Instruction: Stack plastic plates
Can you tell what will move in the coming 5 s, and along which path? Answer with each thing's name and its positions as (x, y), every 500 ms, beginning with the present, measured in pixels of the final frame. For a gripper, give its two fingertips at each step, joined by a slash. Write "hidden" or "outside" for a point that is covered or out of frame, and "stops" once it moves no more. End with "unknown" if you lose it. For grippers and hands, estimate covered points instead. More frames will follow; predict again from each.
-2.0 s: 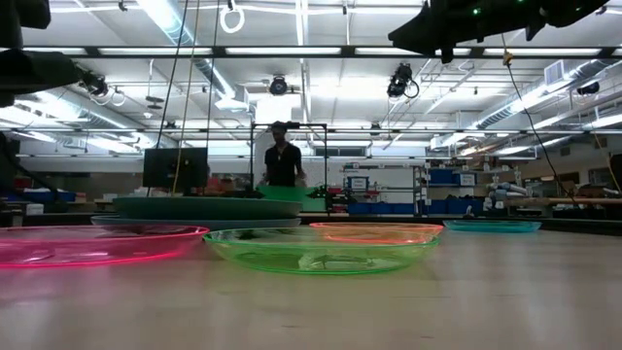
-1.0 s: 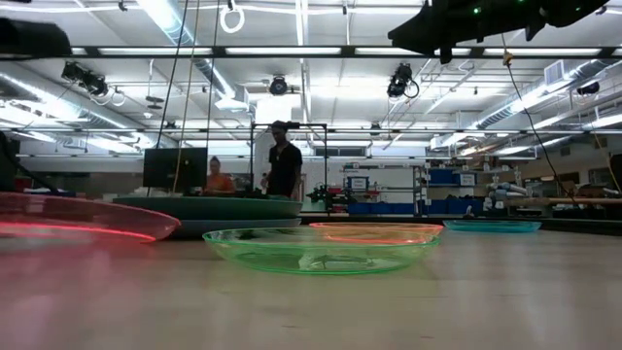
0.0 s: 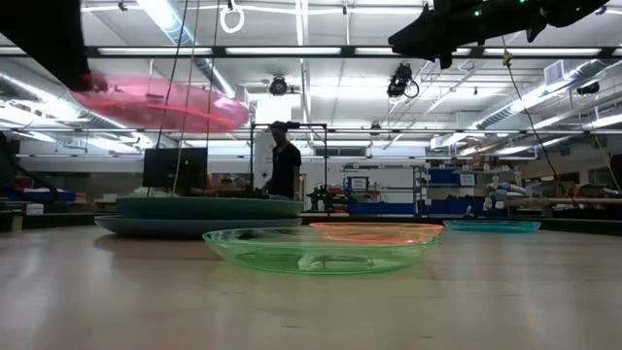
pink translucent plate: (161, 103) (184, 149) (204, 188) (231, 199) hidden hidden hidden hidden hidden hidden hidden
robot's left gripper: (80, 91)/(79, 91) (123, 147)/(122, 147) (155, 190)/(154, 190) (181, 200)/(175, 205) (194, 166)/(182, 176) (210, 175)/(193, 184) (242, 193)/(217, 213) (233, 212)/(204, 232) (229, 216)/(198, 236) (236, 237)/(204, 256) (220, 254)/(216, 256)
robot's right gripper: (389, 41)/(393, 49) (389, 40)/(393, 49) (390, 43)/(393, 51) (390, 48)/(393, 57) (391, 52)/(393, 61) (391, 55)/(394, 65) stops

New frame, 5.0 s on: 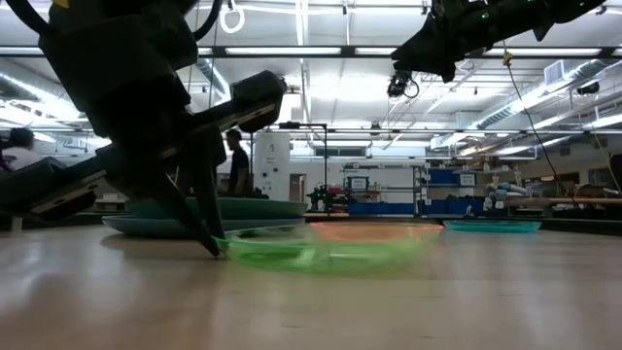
light green translucent plate: (326, 248) (327, 209) (303, 147) hidden hidden hidden hidden hidden hidden hidden hidden
orange translucent plate: (376, 232) (376, 232) (376, 232) (376, 232) (376, 232) (376, 232) (376, 232) (375, 232) (371, 232) (359, 191) (344, 139)
robot's left gripper: (220, 254)/(216, 256) (226, 217)/(224, 218) (247, 148)/(246, 149) (229, 174)/(228, 174) (185, 186)/(184, 188) (243, 167)/(236, 177) (283, 192)/(273, 208) (321, 219)/(306, 240) (325, 232)/(318, 242) (326, 228)/(325, 228) (326, 144)/(325, 145)

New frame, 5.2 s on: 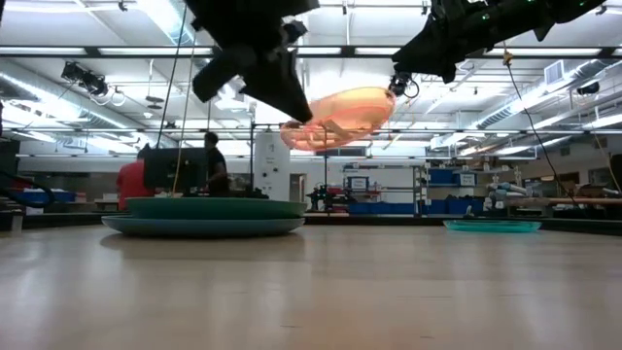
orange translucent plate: (338, 119) (288, 145) (238, 172) (198, 193) hidden hidden hidden hidden hidden hidden hidden
teal translucent plate: (492, 226) (492, 226) (492, 226) (492, 226) (492, 226) (491, 224) (489, 221) (485, 219) (470, 218) (455, 217) (411, 183)
robot's left gripper: (311, 119)/(311, 119) (247, 133)/(246, 134) (175, 175)/(175, 176) (186, 194)/(184, 198) (234, 151)/(230, 159) (241, 150)/(237, 157) (199, 157)/(191, 168) (205, 157)/(195, 167) (213, 155)/(202, 166) (231, 152)/(217, 164) (310, 108)/(298, 122)
robot's right gripper: (393, 58)/(395, 68) (393, 58)/(395, 68) (393, 58)/(395, 68) (392, 56)/(394, 66) (404, 114)/(408, 120) (455, 189)/(459, 184) (492, 222)/(492, 216) (501, 231)/(501, 228) (493, 221)/(493, 220) (488, 216)/(488, 216) (438, 161)/(437, 161)

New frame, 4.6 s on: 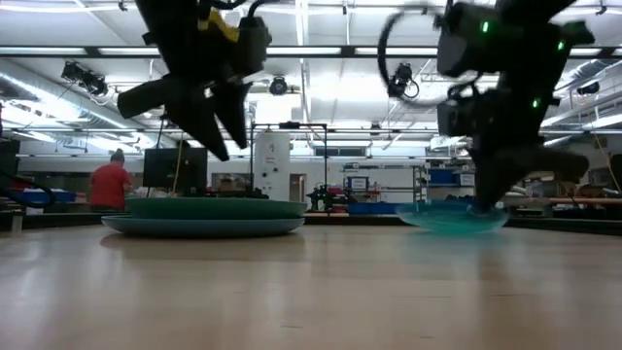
teal translucent plate: (452, 217) (401, 174) (373, 150) (376, 149) (369, 151) (358, 154) (348, 157) (288, 127) (227, 126) (181, 156) (182, 166)
robot's left gripper: (243, 148)/(226, 161) (318, 104)/(306, 116) (338, 120)/(326, 131) (339, 126)/(332, 131) (337, 127)/(337, 127) (337, 127)/(336, 128) (317, 139)/(316, 140) (269, 97)/(268, 97) (192, 111)/(191, 111) (153, 140)/(152, 141) (146, 151)/(145, 152)
robot's right gripper: (481, 208)/(481, 208) (431, 152)/(431, 152) (422, 120)/(422, 120) (426, 122)/(425, 122) (434, 116)/(425, 118) (437, 84)/(416, 92) (434, 90)/(422, 94) (429, 87)/(419, 92) (428, 86)/(418, 92) (424, 82)/(413, 88) (414, 76)/(405, 82)

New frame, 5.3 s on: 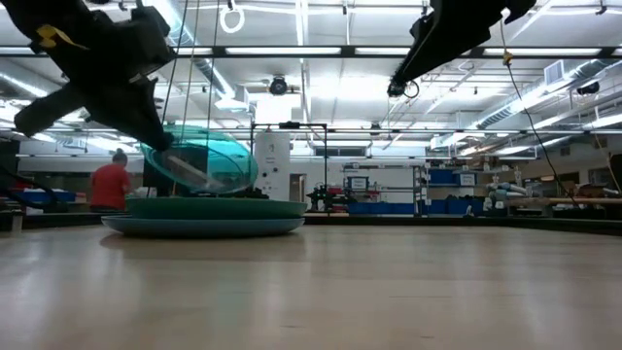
teal translucent plate: (198, 159) (198, 179) (201, 185) (206, 190) hidden hidden hidden hidden hidden hidden hidden
robot's left gripper: (165, 148)/(164, 149) (169, 168)/(168, 169) (178, 172)/(172, 180) (196, 171)/(188, 186) (219, 171)/(212, 179) (212, 174)/(209, 178) (209, 187)/(207, 190) (232, 157)/(232, 156) (229, 124)/(227, 118) (200, 52)/(192, 36) (163, 47)/(154, 34)
robot's right gripper: (407, 77)/(398, 83) (383, 83)/(380, 90) (388, 105)/(386, 112) (388, 105)/(385, 112) (385, 102)/(383, 108) (388, 104)/(385, 110) (392, 106)/(388, 113) (398, 108)/(395, 115) (442, 56)/(439, 69) (468, 25)/(462, 41) (471, 52)/(467, 64)

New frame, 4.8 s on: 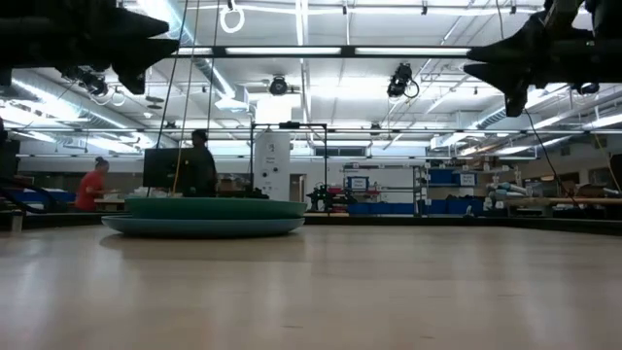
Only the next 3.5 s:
robot's left gripper: (180, 43)/(170, 25) (150, 47)/(146, 43) (150, 54)/(148, 51) stops
robot's right gripper: (466, 58)/(463, 71) (468, 73)/(466, 85) (466, 82)/(467, 91) stops

